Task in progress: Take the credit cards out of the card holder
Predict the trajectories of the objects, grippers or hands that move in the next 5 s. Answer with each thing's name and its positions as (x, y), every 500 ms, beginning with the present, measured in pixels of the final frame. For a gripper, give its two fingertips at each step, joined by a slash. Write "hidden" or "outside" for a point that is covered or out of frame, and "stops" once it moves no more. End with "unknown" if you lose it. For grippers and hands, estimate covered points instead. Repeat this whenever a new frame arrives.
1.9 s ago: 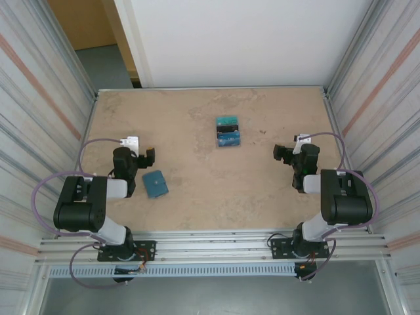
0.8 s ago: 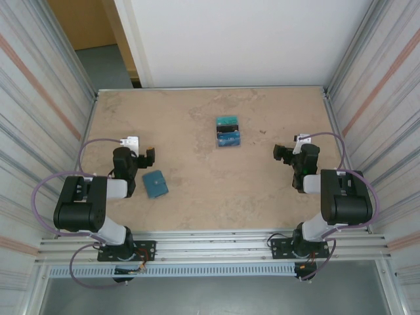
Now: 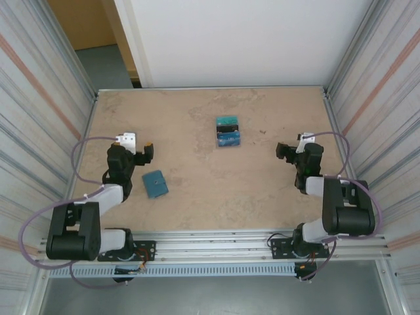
blue card holder: (155, 184) (155, 184) (155, 184) (155, 184) (156, 183) (157, 182) (169, 172) (194, 162) (197, 160) (200, 157) (204, 156)
robot's left gripper: (124, 142)/(147, 142) (122, 146)/(146, 141) (141, 181)/(163, 175) (145, 189)/(168, 184) (149, 188)/(168, 183) (154, 185)/(169, 181) (166, 176)/(179, 174) (189, 165)/(201, 169) (197, 157)/(209, 162) (199, 158)/(212, 165) (192, 149)/(210, 158)
robot's right gripper: (283, 143)/(305, 145) (288, 134)/(310, 139) (282, 139)/(306, 145) (286, 138)/(310, 146) (286, 139)/(309, 147) (285, 140)/(308, 149) (263, 139)/(283, 149) (225, 144)/(240, 152) (205, 149)/(218, 154) (203, 150)/(207, 151) (208, 144)/(210, 145)

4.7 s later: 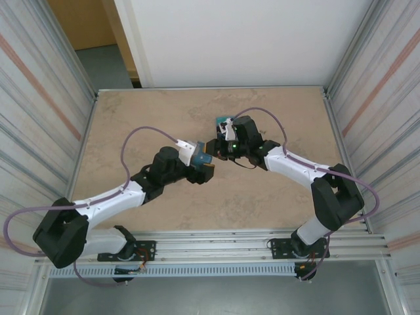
blue card holder: (201, 156) (205, 156) (209, 155) (213, 154) (212, 152) (206, 148) (204, 148) stops
robot's left gripper: (197, 156)/(214, 166) (181, 142)/(198, 147) (196, 151)/(203, 154) (209, 158)/(211, 161) (209, 157)/(210, 157) (201, 154)/(203, 154) stops
robot's right gripper: (203, 149)/(206, 150) (214, 140)/(216, 141) (216, 145)/(217, 145) (214, 144)/(215, 144) (215, 142)/(218, 142) (219, 145)/(227, 146) (205, 146)/(212, 147) (203, 148)/(210, 149) (204, 149)/(209, 150) (206, 149)/(208, 149) (208, 149)/(209, 149)

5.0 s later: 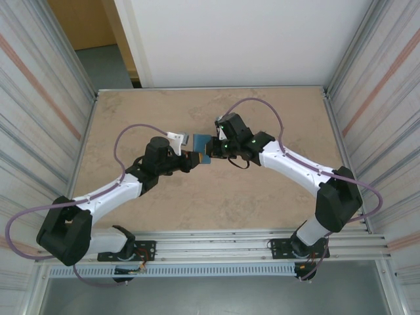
blue card holder: (202, 149) (201, 148) (203, 148) (205, 141) (206, 140) (206, 140) (206, 140) (205, 139) (205, 140) (204, 145) (209, 146)
robot's left gripper: (200, 155)/(201, 155) (199, 153)/(201, 153) (201, 153)/(202, 154) (202, 147)/(203, 147) (203, 147)/(203, 147) (203, 147)/(203, 148) (203, 147)/(203, 147) (203, 146)/(203, 146) (203, 146)/(203, 146) (205, 149)/(209, 151) (208, 151)/(214, 152)
robot's right gripper: (208, 149)/(209, 149) (216, 148)/(220, 148) (215, 145)/(223, 146) (218, 144)/(223, 144) (218, 143)/(222, 143) (218, 142)/(221, 141) (218, 142)/(220, 141) (216, 141)/(218, 140) (216, 140)/(216, 140) (214, 147)/(214, 147) (220, 145)/(221, 145)

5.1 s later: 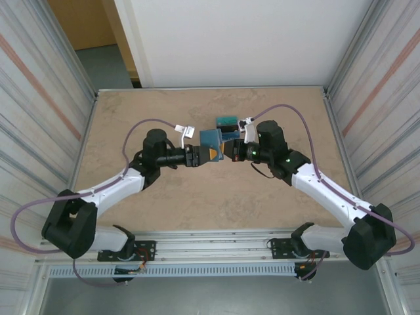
blue card holder: (211, 145) (212, 147) (215, 147) (212, 148) (211, 146) (212, 143) (213, 144) (214, 144) (216, 144) (218, 143) (220, 142)
robot's left gripper: (210, 151)/(216, 153) (210, 149)/(218, 150) (213, 150)/(216, 150) (211, 150)/(212, 150) (210, 149)/(211, 149) (209, 146)/(210, 146) (210, 148)/(211, 148) (211, 149)/(212, 149) stops
robot's right gripper: (221, 146)/(222, 146) (225, 146)/(225, 146) (224, 146)/(225, 146) (218, 150)/(225, 149) (213, 154)/(226, 150) (209, 160)/(229, 149) (212, 157)/(229, 148) (213, 156)/(225, 150) (217, 154)/(224, 151) (219, 151)/(225, 150) (222, 149)/(228, 148)

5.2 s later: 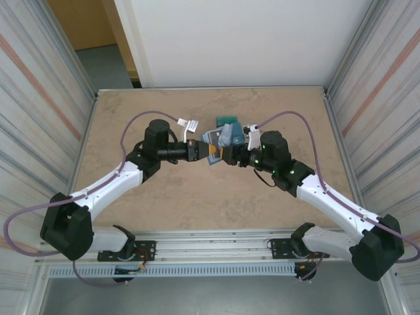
blue card holder: (222, 142) (220, 144) (219, 147) (219, 149) (219, 149) (220, 148) (219, 150) (222, 156) (215, 174) (218, 173) (221, 174)
black credit card: (216, 144) (215, 145) (214, 147) (213, 150) (213, 149) (213, 148) (213, 152) (217, 158) (210, 176) (213, 175) (216, 175)
robot's left gripper: (214, 149)/(215, 149) (210, 150)/(211, 150) (209, 151)/(210, 152) (208, 154)/(209, 154) (209, 155)/(210, 155) (208, 153)/(209, 153) (204, 151)/(213, 153) (188, 157)/(204, 155) (181, 157)/(200, 155) (185, 160)/(205, 162) (189, 161)/(210, 166)
robot's right gripper: (222, 148)/(232, 146) (232, 141)/(251, 139) (233, 140)/(252, 138) (221, 142)/(242, 140) (227, 144)/(238, 143) (233, 145)/(235, 145) (234, 147)/(234, 147) (238, 152)/(239, 152) (226, 168)/(227, 169) (229, 168)/(229, 169) (233, 168)/(238, 171)

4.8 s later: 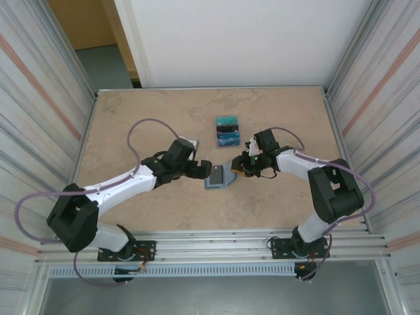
robot's left gripper: (186, 162)/(208, 166) (190, 162)/(212, 168) (188, 166)/(209, 171) (185, 170)/(207, 174) stops
robot's right gripper: (231, 168)/(235, 170) (239, 169)/(245, 172) (254, 166)/(262, 169) (245, 156)/(253, 158) (226, 165)/(230, 166) (221, 170)/(224, 171) (223, 170)/(225, 171) (222, 171)/(224, 172) (224, 171)/(224, 171) (228, 170)/(228, 170) (229, 171)/(229, 171)

